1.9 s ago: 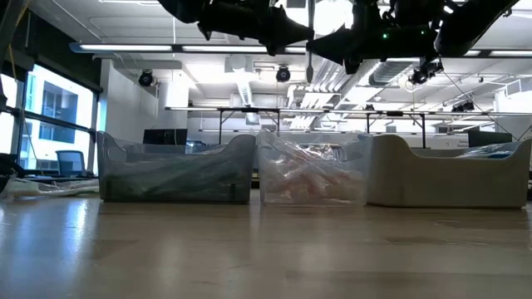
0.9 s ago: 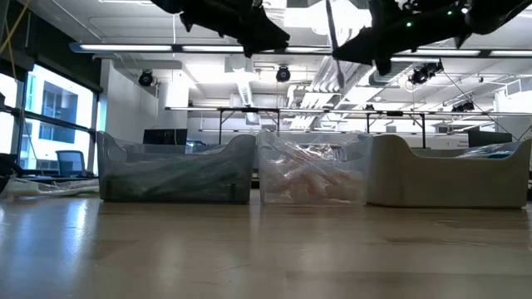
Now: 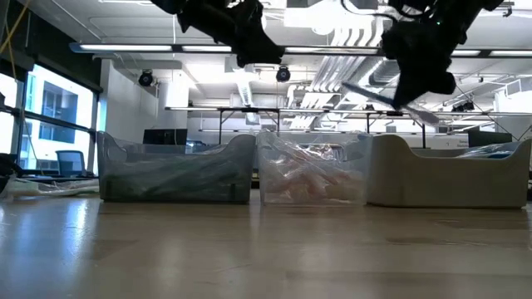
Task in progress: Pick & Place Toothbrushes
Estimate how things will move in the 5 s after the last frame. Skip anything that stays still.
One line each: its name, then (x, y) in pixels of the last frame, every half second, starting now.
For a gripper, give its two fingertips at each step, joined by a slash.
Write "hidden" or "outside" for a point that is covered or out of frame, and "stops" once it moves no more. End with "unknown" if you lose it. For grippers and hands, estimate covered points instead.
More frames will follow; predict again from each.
blue wrapped toothbrush: (391, 102) (431, 119) (434, 124) (439, 149) (441, 155) stops
robot's left gripper: (280, 62)/(282, 56) (280, 62)/(282, 56) (277, 67)/(279, 60) (277, 67)/(279, 61) (277, 67)/(279, 61) (277, 67)/(279, 61) (254, 94)/(256, 88) (196, 116)/(201, 118) (163, 118)/(169, 120) (120, 151)/(130, 154) (146, 162)/(156, 160)
robot's right gripper: (392, 106)/(392, 107) (449, 127)/(449, 127) (444, 125)/(444, 126) (446, 122)/(445, 131) (422, 122)/(421, 126) (344, 92)/(344, 93) (326, 76)/(326, 76) (332, 86)/(332, 86) (336, 90)/(336, 90) (330, 106)/(331, 106) (329, 104)/(329, 104)

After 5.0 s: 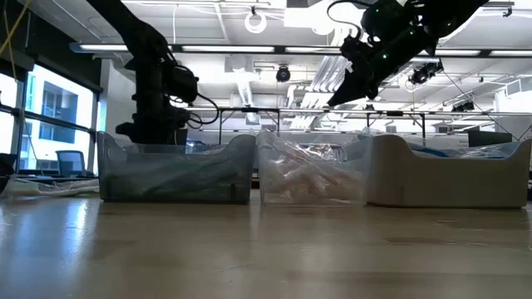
pink wrapped toothbrush: (86, 185) (86, 185) (83, 183) (80, 182) (80, 182) (80, 182) (83, 180) (93, 175) (144, 143) (208, 102) (243, 81)
robot's left gripper: (146, 162)/(156, 160) (138, 166)/(148, 165) (119, 177)/(130, 176) (133, 172)/(143, 170) (117, 180)/(128, 179) (115, 189)/(126, 188) (116, 189)/(122, 188) (120, 186)/(120, 186) (166, 144)/(166, 143) (225, 92)/(225, 91) (266, 62)/(266, 62)
robot's right gripper: (329, 104)/(329, 104) (329, 104)/(329, 104) (329, 104)/(329, 104) (329, 104)/(329, 104) (329, 104)/(329, 104) (329, 104)/(329, 104) (329, 104)/(329, 104) (329, 104)/(329, 104) (329, 104)/(329, 104) (326, 99)/(326, 99) (313, 71)/(313, 72)

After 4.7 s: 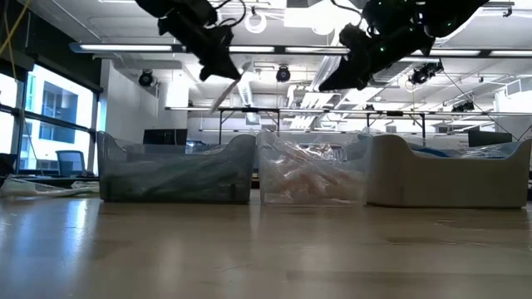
pink wrapped toothbrush: (230, 87) (252, 77) (273, 66) (290, 58) (290, 59) (290, 59) (291, 59) (290, 59) (290, 59) (292, 64) (300, 74)
robot's left gripper: (242, 79)/(242, 78) (279, 50)/(279, 50) (300, 39)/(300, 39) (300, 42)/(300, 41) (299, 43)/(299, 42) (299, 43)/(299, 43) (299, 43)/(299, 42) (297, 51)/(299, 43) (299, 46)/(301, 38) (291, 57)/(291, 50) (282, 49)/(282, 41)
robot's right gripper: (320, 90)/(320, 90) (312, 71)/(312, 71) (307, 59)/(307, 59) (297, 54)/(299, 59) (281, 53)/(284, 61) (283, 53)/(284, 55) (283, 54)/(283, 55) (283, 54)/(283, 54) (283, 53)/(283, 53) (284, 59)/(284, 60) (296, 63)/(296, 64)

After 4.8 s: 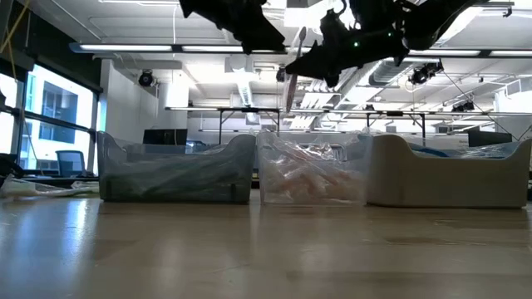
pink wrapped toothbrush: (294, 70) (308, 80) (321, 90) (318, 125) (315, 144) (318, 150) (323, 154) stops
robot's left gripper: (284, 48)/(284, 40) (281, 50)/(280, 43) (281, 50)/(281, 43) (280, 51)/(280, 43) (279, 53)/(279, 45) (277, 55)/(277, 47) (277, 55)/(277, 47) (277, 55)/(277, 46) (281, 51)/(282, 41) (244, 56)/(245, 52) (218, 68)/(218, 68)
robot's right gripper: (286, 67)/(286, 68) (313, 61)/(313, 61) (310, 86)/(310, 86) (303, 128)/(303, 128) (308, 132)/(309, 138) (311, 81)/(311, 87) (314, 54)/(314, 55) (313, 53)/(313, 54) (313, 54)/(313, 54) (314, 57)/(314, 57) (315, 61)/(315, 61)

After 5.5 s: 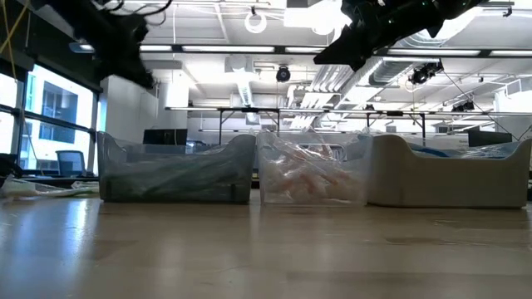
green wrapped toothbrush: (48, 192) (48, 192) (48, 192) (48, 192) (48, 192) (48, 192) (72, 180) (103, 166) (133, 152) (180, 109) (206, 84)
robot's left gripper: (153, 87)/(153, 87) (111, 111)/(111, 111) (100, 144)/(105, 143) (106, 171)/(112, 172) (106, 172)/(111, 174) (99, 183)/(103, 185) (103, 185)/(105, 186) (101, 182)/(101, 182) (111, 151)/(111, 151) (146, 112)/(146, 112) (184, 91)/(184, 91)

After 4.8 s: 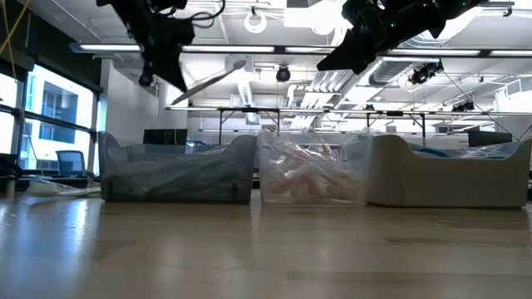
green wrapped toothbrush: (208, 83) (204, 85) (194, 96) (191, 111) (192, 138) (191, 151) stops
robot's left gripper: (185, 92)/(185, 92) (177, 92)/(177, 92) (158, 101)/(158, 101) (157, 123)/(157, 123) (152, 146)/(152, 146) (150, 160)/(148, 161) (153, 155)/(147, 158) (163, 108)/(160, 108) (110, 98)/(119, 99) (77, 107)/(93, 112) (85, 121)/(101, 125)

